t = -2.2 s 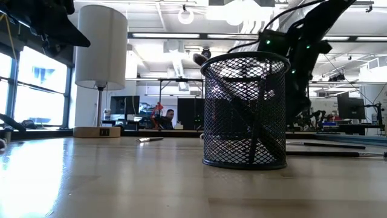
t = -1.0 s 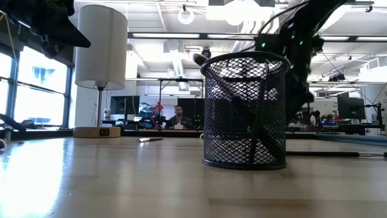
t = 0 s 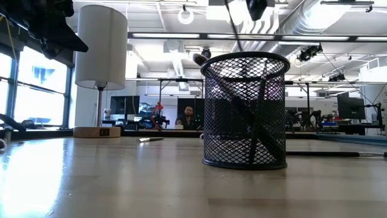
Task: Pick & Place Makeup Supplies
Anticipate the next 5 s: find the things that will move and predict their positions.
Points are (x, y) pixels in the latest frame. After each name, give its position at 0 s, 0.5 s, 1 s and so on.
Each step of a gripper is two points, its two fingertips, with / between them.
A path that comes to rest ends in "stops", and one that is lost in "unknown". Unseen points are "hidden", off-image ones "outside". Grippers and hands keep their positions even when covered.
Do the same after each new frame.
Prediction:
thin black makeup brush: (230, 16) (226, 38) (227, 62) (248, 94) (243, 109) stops
large fluffy powder brush: (1, 146) (1, 146) (1, 146) (1, 146) (1, 146) (1, 146) (2, 146) (4, 147) (7, 148) (173, 2) (226, 15)
robot's left gripper: (88, 50)/(88, 50) (87, 49)/(87, 49) (98, 41)/(97, 32) (113, 74)/(116, 67) (120, 73)/(128, 66) (20, 99)/(43, 98) outside/(2, 128) outside/(8, 150) (34, 143)/(35, 143) outside outside
robot's right gripper: outside outside (213, 13)/(214, 21) (259, 18)/(252, 35) (278, 37)/(269, 45) (298, 55)/(292, 60) (299, 57)/(293, 61) (297, 56)/(291, 61) (295, 57)/(290, 61) (298, 67)/(293, 71) (305, 77)/(299, 81)

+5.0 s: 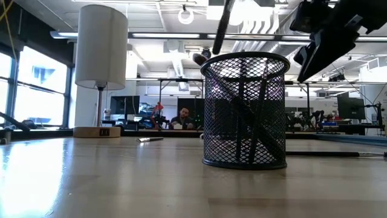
thin black makeup brush: (241, 110) (241, 110) (229, 113) stops
large fluffy powder brush: (226, 15) (246, 50) (243, 107) stops
thick black and silver makeup brush: (226, 137) (226, 137) (226, 137) (226, 137) (226, 137) (226, 137) (226, 137) (226, 137) (226, 137) (228, 130) (234, 110)
robot's left gripper: outside (255, 10)/(258, 7) (236, 13)/(248, 6) (170, 36)/(172, 34) (129, 66)/(129, 66) (106, 56)/(106, 56) (106, 63)/(106, 63) (105, 63)/(105, 63) (106, 64)/(106, 63) (112, 58)/(112, 58) (112, 58)/(112, 58)
robot's right gripper: (305, 77)/(299, 81) (304, 64)/(299, 70) (308, 64)/(303, 70) (305, 64)/(303, 71) (288, 65)/(289, 65) (249, 79)/(249, 80) (206, 88)/(206, 88) (204, 118)/(207, 118) (202, 131)/(204, 130) (210, 138)/(211, 138) (230, 131)/(230, 131)

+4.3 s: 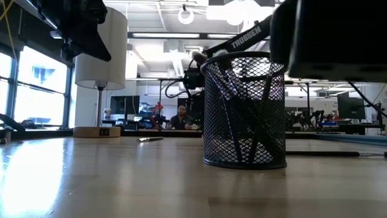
thick black and silver makeup brush: (226, 137) (232, 118) (237, 98) (247, 50) (232, 6) (244, 38) (259, 109) stops
robot's left gripper: (111, 59)/(111, 59) (112, 58)/(112, 58) (110, 59)/(110, 59) (104, 62)/(104, 62) (107, 63)/(107, 63) (106, 63)/(106, 63) (106, 65)/(108, 59) (107, 85)/(113, 79) (38, 124)/(51, 126) (13, 127)/(24, 132) outside/(0, 149)
robot's right gripper: (204, 136)/(206, 136) (221, 138)/(221, 138) (228, 98)/(228, 98) (226, 41)/(226, 41) outside (230, 2)/(230, 5) (232, 22)/(232, 31) (272, 21)/(271, 26) (291, 16)/(291, 16) (293, 25)/(293, 26) (292, 30)/(292, 30)

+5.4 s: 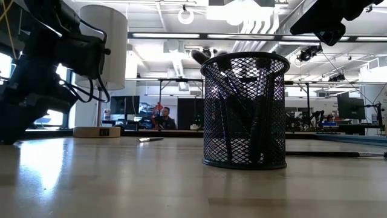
medium black makeup brush: (2, 141) (5, 143) (67, 114) (149, 75) (232, 36) (247, 105) (247, 116) stops
robot's left gripper: (2, 144)/(7, 147) (8, 145)/(9, 145) (103, 106)/(103, 106) outside outside (239, 24)/(243, 16) (235, 9)/outside (144, 64)/(144, 64) (124, 91)/(134, 90) (135, 123)/(147, 123) (130, 139)/(141, 141)
robot's right gripper: (293, 31)/(292, 32) (292, 31)/(292, 32) (293, 31)/(293, 32) (297, 33)/(297, 33) (305, 31)/(305, 31) (307, 31)/(307, 31) (305, 31)/(305, 31) (296, 26)/(296, 26) (287, 21)/(287, 21) stops

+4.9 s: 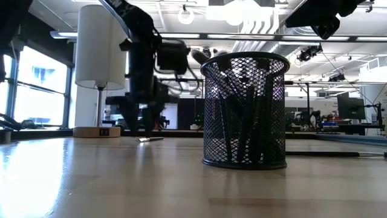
flat makeup brush with shiny ferrule: (150, 139) (150, 139) (151, 137) (216, 48) (229, 25) (232, 25) (233, 28) (247, 23) (260, 19) (236, 14) (227, 21)
robot's left gripper: (134, 136)/(146, 138) (132, 144)/(141, 146) (141, 137)/(141, 137) (211, 45)/(211, 45) (222, 20)/(222, 20) (223, 20)/(223, 20) (224, 23)/(224, 22) (208, 44)/(211, 38) (171, 37)/(171, 37) (134, 37)/(134, 37) (123, 46)/(123, 46)
robot's right gripper: (287, 24)/(287, 24) (287, 26)/(287, 26) (287, 28)/(287, 28) (276, 37)/(275, 35) (246, 31)/(244, 22) (236, 38)/(235, 30) (235, 35)/(235, 34) (251, 52)/(251, 52) (267, 37)/(267, 38) outside (218, 6)/(218, 7)

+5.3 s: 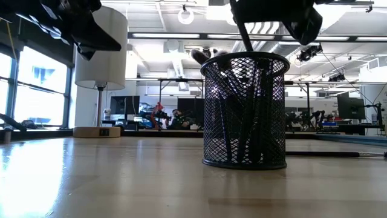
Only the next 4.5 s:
flat makeup brush with shiny ferrule: (244, 36) (238, 91) (237, 102) stops
long slim black and silver brush: (336, 154) (336, 154) (336, 154) (336, 154) (326, 122) (315, 82) (304, 42) (241, 47) (206, 50) (195, 43)
robot's left gripper: (121, 48)/(121, 48) (121, 50)/(121, 50) (121, 49)/(121, 49) (122, 49)/(122, 49) (121, 49)/(121, 49) (121, 50)/(121, 49) (135, 31)/(135, 26) (166, 30)/(165, 33) (174, 35)/(172, 40) (173, 37)/(171, 44)
robot's right gripper: (234, 15)/(234, 19) (249, 21)/(250, 40) outside outside outside outside (350, 49)/(350, 49) (279, 52)/(279, 52) (235, 53)/(235, 53) (223, 45)/(223, 45)

